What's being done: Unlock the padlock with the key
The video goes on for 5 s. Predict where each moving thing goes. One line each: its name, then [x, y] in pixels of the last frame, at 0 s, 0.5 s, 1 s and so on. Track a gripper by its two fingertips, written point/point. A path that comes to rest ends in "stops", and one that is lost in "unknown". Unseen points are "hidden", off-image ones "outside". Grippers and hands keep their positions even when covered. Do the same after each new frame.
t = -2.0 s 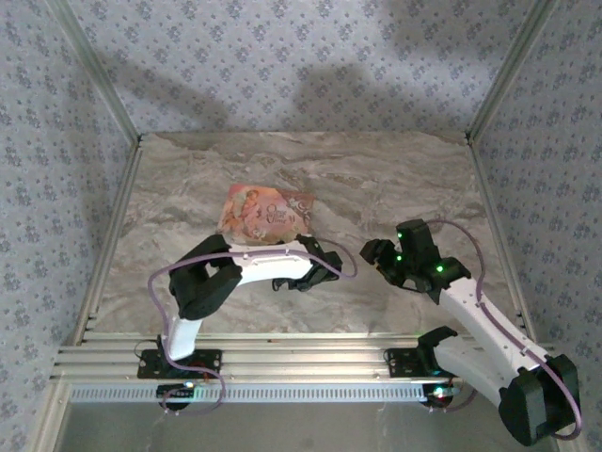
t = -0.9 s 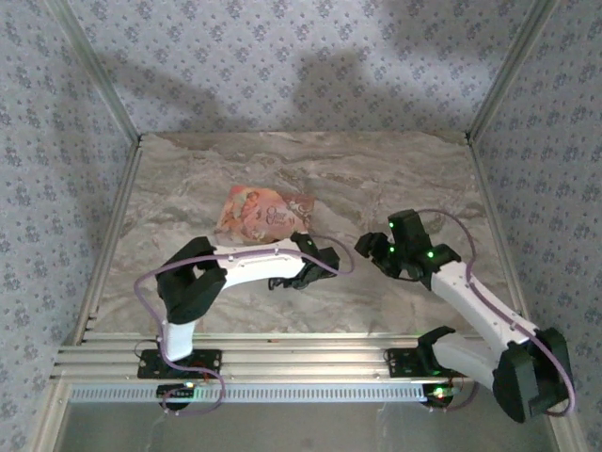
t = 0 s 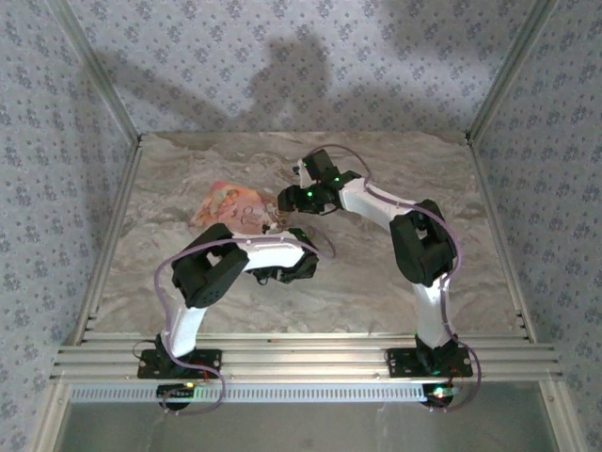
pink illustrated box: [240, 218] [235, 218] [269, 221] [285, 232] [274, 231] [270, 228] [267, 226] stops
small blue padlock: hidden hidden hidden [300, 266] [284, 267] hidden hidden hidden hidden hidden hidden
robot's left gripper: [231, 250]/[231, 251] [227, 252]/[228, 253] [285, 253]/[285, 253] [300, 270]/[300, 270] [266, 266]/[266, 267] [271, 262]/[272, 262] [273, 256]/[279, 262] [272, 253]/[285, 264] [228, 247]/[248, 247] [222, 249]/[240, 245] [220, 246]/[237, 241]
robot's right gripper: [280, 206]/[294, 207] [282, 219]/[292, 220] [339, 251]/[349, 253] [369, 230]/[382, 236] [345, 244]/[358, 249] [342, 247]/[354, 254] [344, 250]/[356, 258] [344, 254]/[357, 261] [293, 276]/[306, 268] [270, 273]/[279, 265] [275, 263]/[280, 259]

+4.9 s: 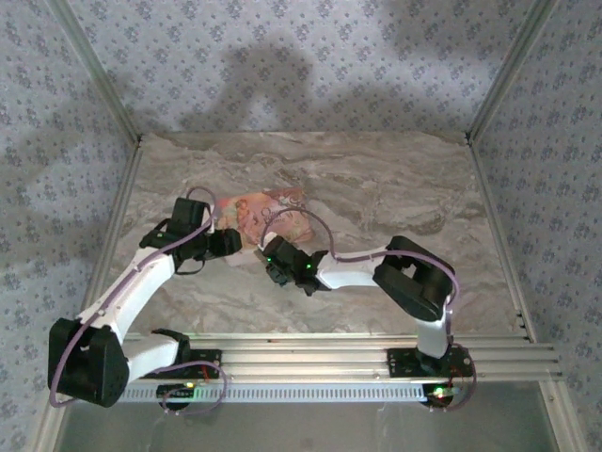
pink illustrated box: [264, 224] [263, 221] [265, 221] [266, 217] [266, 212] [265, 209] [266, 212] [264, 215] [263, 216] [264, 215] [268, 209]
robot's left gripper: [221, 247]/[238, 242] [220, 248]/[236, 243] [227, 251]/[242, 247] [227, 243]/[242, 238] [223, 236]/[237, 231] [220, 240]/[235, 235] [239, 260]/[252, 257] [254, 254]/[261, 251] [263, 252]/[269, 249] [267, 256]/[275, 252] [274, 245]/[279, 242]
robot's right gripper: [274, 265]/[281, 259] [276, 265]/[276, 265] [277, 266]/[283, 258] [275, 257]/[281, 247] [272, 251]/[275, 247] [273, 251]/[274, 250] [275, 257]/[276, 256] [274, 260]/[275, 259] [273, 261]/[274, 261] [275, 261]/[276, 260] [276, 254]/[277, 254]

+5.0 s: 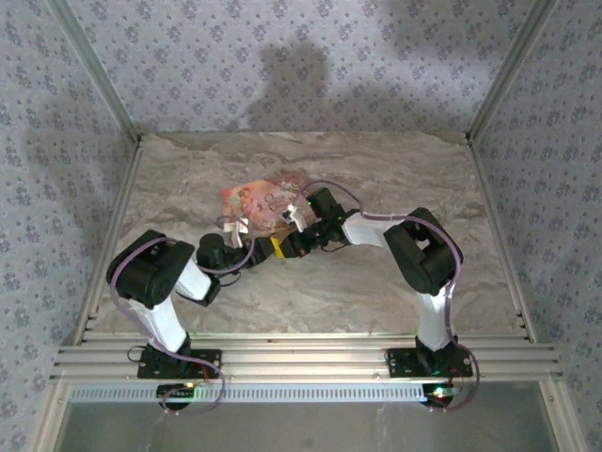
small blue padlock: [276, 244] [274, 244] [273, 245] [273, 249] [271, 256] hidden hidden hidden hidden hidden hidden
robot's left gripper: [274, 245]/[279, 242] [274, 239]/[276, 238] [274, 241]/[274, 240] [273, 242]/[273, 242] [268, 250]/[268, 250] [265, 251]/[266, 251] [264, 251]/[264, 251] stops
robot's right gripper: [276, 254]/[277, 254] [273, 250]/[273, 250] [271, 252]/[274, 251] [275, 250]/[281, 248] [285, 257]/[293, 251] [272, 273]/[281, 260] [260, 269]/[268, 254] [261, 259]/[262, 258] [279, 252]/[279, 252] [274, 266]/[281, 253] [268, 266]/[274, 253]

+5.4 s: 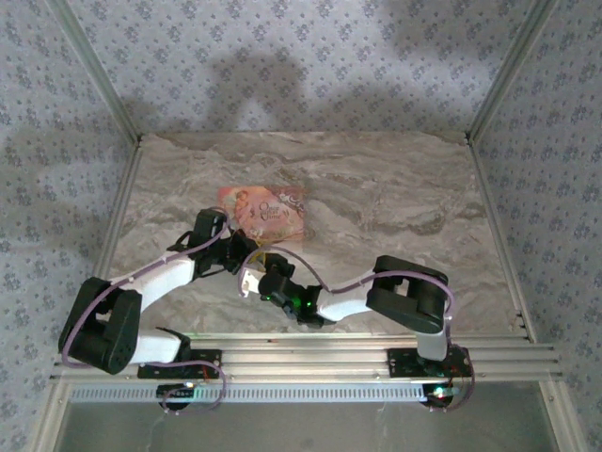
small blue padlock: hidden hidden hidden hidden [262, 248] [261, 248] [258, 248] hidden hidden [285, 280] [285, 280]
robot's left gripper: [261, 251]/[261, 251] [260, 252]/[260, 252] [257, 249]/[258, 248] [258, 253]/[261, 247] [246, 260]/[254, 246] [221, 264]/[231, 251] [216, 270]/[226, 256] [210, 278]/[224, 262] [198, 268]/[221, 250] [189, 250]/[216, 236] [174, 236]/[206, 233]
robot's right gripper: [261, 269]/[266, 256] [260, 266]/[263, 254] [260, 255]/[260, 255] [265, 255]/[265, 255] [272, 252]/[272, 252] [269, 255]/[269, 255] [263, 252]/[263, 252] [251, 245]/[251, 245] [266, 258]/[266, 256] [288, 260]/[308, 233] [387, 223]/[423, 219]

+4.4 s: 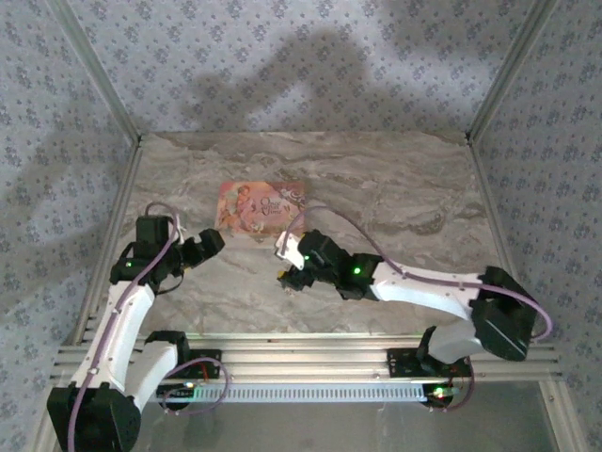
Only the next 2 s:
robot's left gripper: [194, 258]/[220, 242] [170, 231]/[203, 227] [173, 230]/[205, 228] [170, 215]/[201, 212] [171, 216]/[203, 213]
robot's right gripper: [282, 270]/[297, 245] [366, 218]/[402, 209] [409, 228]/[444, 231] [409, 213]/[442, 218] [408, 213]/[440, 217]

